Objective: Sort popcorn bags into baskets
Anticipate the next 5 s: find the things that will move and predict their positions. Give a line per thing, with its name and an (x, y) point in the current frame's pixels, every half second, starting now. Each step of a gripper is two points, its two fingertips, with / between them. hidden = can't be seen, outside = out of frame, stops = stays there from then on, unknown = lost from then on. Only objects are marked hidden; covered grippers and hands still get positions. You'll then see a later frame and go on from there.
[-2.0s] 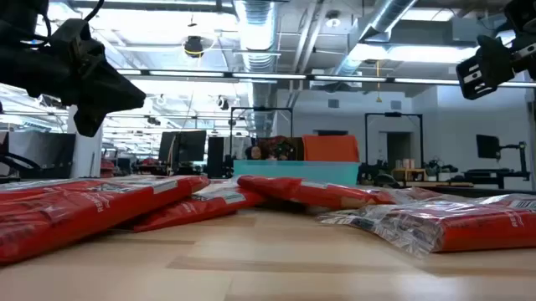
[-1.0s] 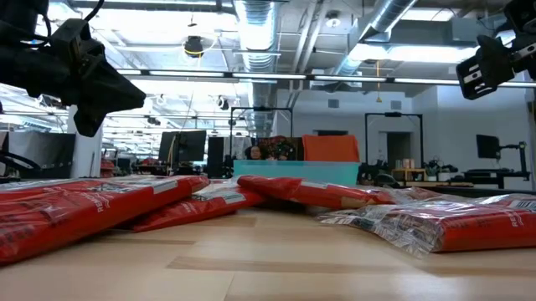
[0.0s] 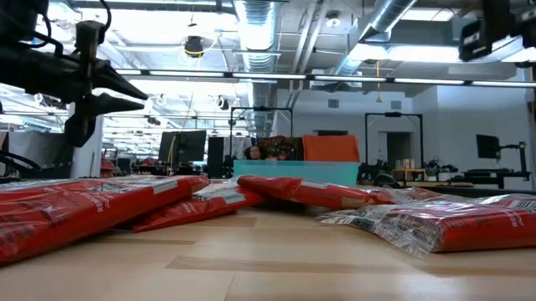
red popcorn bag: (404, 198) (404, 198) (404, 198) (404, 198) (404, 198) (404, 198) (403, 198) (403, 198) (402, 197) (380, 181) (357, 164)
robot's left gripper: (145, 105)/(147, 99) (145, 108)/(147, 102) (150, 56)/(149, 41) (159, 3)/outside (176, 18)/outside (176, 23)/outside (176, 22)/outside (176, 22)/outside (172, 32)/outside stops
robot's right gripper: outside outside outside outside (438, 92)/(454, 105) (407, 143)/(424, 155) (407, 193)/(425, 203) (401, 198)/(416, 208) (402, 202)/(412, 209) (406, 203)/(406, 203) (358, 136)/(358, 136)

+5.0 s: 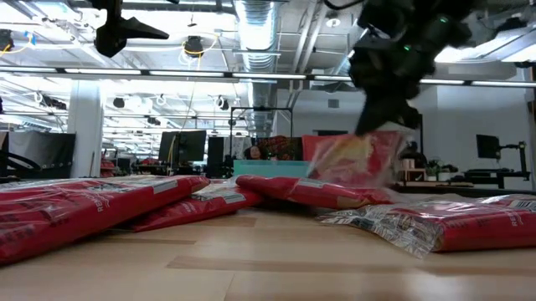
red popcorn bag: (356, 163) (366, 166) (394, 194) (395, 194) (395, 194) (397, 194) (399, 184) (369, 144) (315, 123) (303, 163) (303, 176)
robot's left gripper: (172, 34)/(178, 2) (170, 39)/(177, 7) (169, 40)/(177, 9) (167, 44)/(175, 14) (166, 47)/(175, 17) (163, 52)/(173, 23) (163, 52)/(173, 23) (163, 53)/(172, 24) (162, 54)/(172, 26) (161, 55)/(171, 28) (157, 60)/(166, 33)
robot's right gripper: (355, 132)/(355, 132) (366, 140)/(366, 140) (379, 177)/(383, 179) (423, 152)/(424, 153) (408, 173)/(394, 167) (413, 202)/(405, 198) (408, 180)/(408, 180) (381, 131)/(381, 131) (316, 115)/(316, 115) (307, 156)/(309, 156) (314, 92)/(316, 104)

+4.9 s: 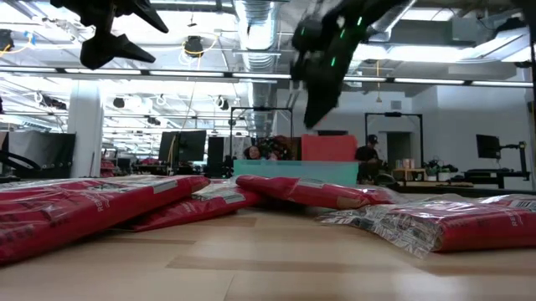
red popcorn bag: (461, 224) (461, 224) (461, 224) (460, 223) (460, 222) (447, 205) (414, 158) (380, 112) (330, 77) (301, 76) (297, 73)
red popcorn bag: (310, 191) (310, 191) (310, 191) (311, 191) (313, 192) (317, 194) (321, 197) (326, 199) stops
robot's left gripper: (158, 58)/(167, 31) (156, 58)/(164, 29) (155, 57)/(160, 28) (153, 60)/(158, 32) (154, 60)/(159, 32) (154, 60)/(159, 33) (154, 61)/(159, 33) (156, 60)/(163, 31) (200, 74)/(209, 46) (240, 62)/(245, 29) (259, 66)/(264, 32)
robot's right gripper: (305, 122)/(308, 127) (391, 73)/(387, 94) (465, 106)/(422, 130) (484, 211)/(441, 207) (471, 212)/(469, 212) (473, 177)/(473, 178) (461, 127)/(461, 127) (409, 83)/(409, 83) (333, 60)/(333, 60) (314, 59)/(314, 60) (308, 58)/(308, 58)

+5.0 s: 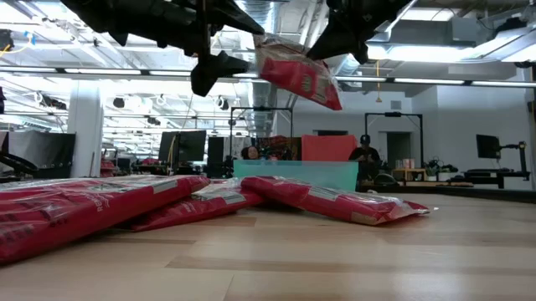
red popcorn bag: (297, 73) (288, 76) (287, 77) (282, 56) (286, 20) hidden hidden hidden (306, 74) (297, 132) (306, 157)
robot's left gripper: (259, 66)/(264, 32) (260, 67)/(264, 49) (256, 74)/(256, 73) (250, 33)/(249, 33) outside outside outside outside (224, 4)/(227, 10) (221, 17)/(224, 22) (223, 18)/(226, 22)
robot's right gripper: (308, 58)/(308, 58) (305, 54)/(306, 55) (310, 38)/(313, 46) (326, 7)/(331, 30) (322, 29)/(330, 55) outside/(313, 20) outside/(293, 7) outside (304, 58)/(305, 61) (292, 137)/(295, 139) (300, 153)/(303, 156)

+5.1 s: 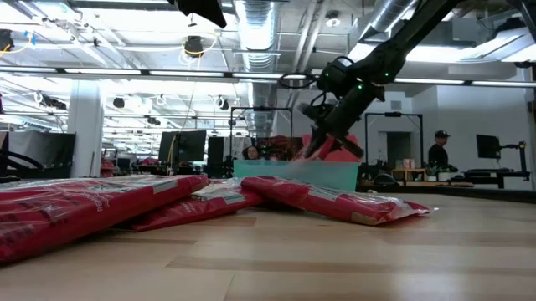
red popcorn bag: (308, 160) (312, 163) (313, 166) (314, 170) stops
red popcorn bag: (209, 188) (209, 188) (209, 188) (209, 188) (209, 188) (210, 188) (211, 186) (229, 162) (222, 98) (224, 89) (229, 85)
red popcorn bag: (328, 201) (328, 201) (328, 201) (328, 201) (328, 201) (329, 201) (330, 201) (339, 203) stops
red popcorn bag: (77, 211) (77, 211) (77, 211) (77, 211) (77, 211) (77, 211) (75, 211) (59, 209) stops
red popcorn bag: (191, 207) (191, 207) (191, 207) (191, 207) (191, 207) (191, 207) (189, 207) (171, 211) stops
robot's left gripper: (223, 18)/(227, 22) (223, 20)/(226, 23) (210, 46)/(213, 47) (184, 134)/(191, 131) (171, 168)/(189, 158) (177, 203)/(195, 195) (186, 203)/(187, 203) (207, 133)/(207, 133) (221, 53)/(221, 53) (223, 38)/(223, 38) (223, 37)/(223, 37)
robot's right gripper: (305, 158)/(309, 161) (309, 155)/(323, 164) (321, 135)/(333, 140) (332, 73)/(343, 84) (341, 43)/(353, 56) (340, 39)/(351, 52) (341, 35)/(350, 46) (322, 17)/(326, 34) (269, 43)/(271, 60) (251, 40)/(249, 58) (232, 55)/(231, 64)

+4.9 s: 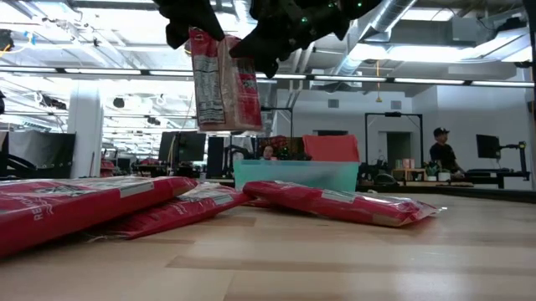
red popcorn bag: (225, 82) (242, 98) (260, 106) (263, 118) (262, 127) (262, 132) (262, 136) (262, 141) (261, 154) (263, 170) (263, 170)
robot's left gripper: (223, 37)/(223, 37) (220, 35)/(220, 35) (200, 25)/(203, 20) (195, 41)/(198, 37) (194, 42)/(197, 39) (193, 43)/(196, 40) (192, 43)/(196, 40) (192, 43)/(196, 41) (192, 43)/(196, 41) (191, 46)/(194, 43) (170, 135)/(175, 125)
robot's right gripper: (232, 51)/(231, 66) (248, 76)/(248, 76) (268, 89)/(267, 89) (267, 102)/(267, 101) (266, 114)/(265, 113) (268, 113)/(268, 112) (267, 125)/(266, 124) (267, 125)/(266, 122) (271, 132)/(267, 125) (303, 120)/(299, 119) (342, 98)/(337, 108)

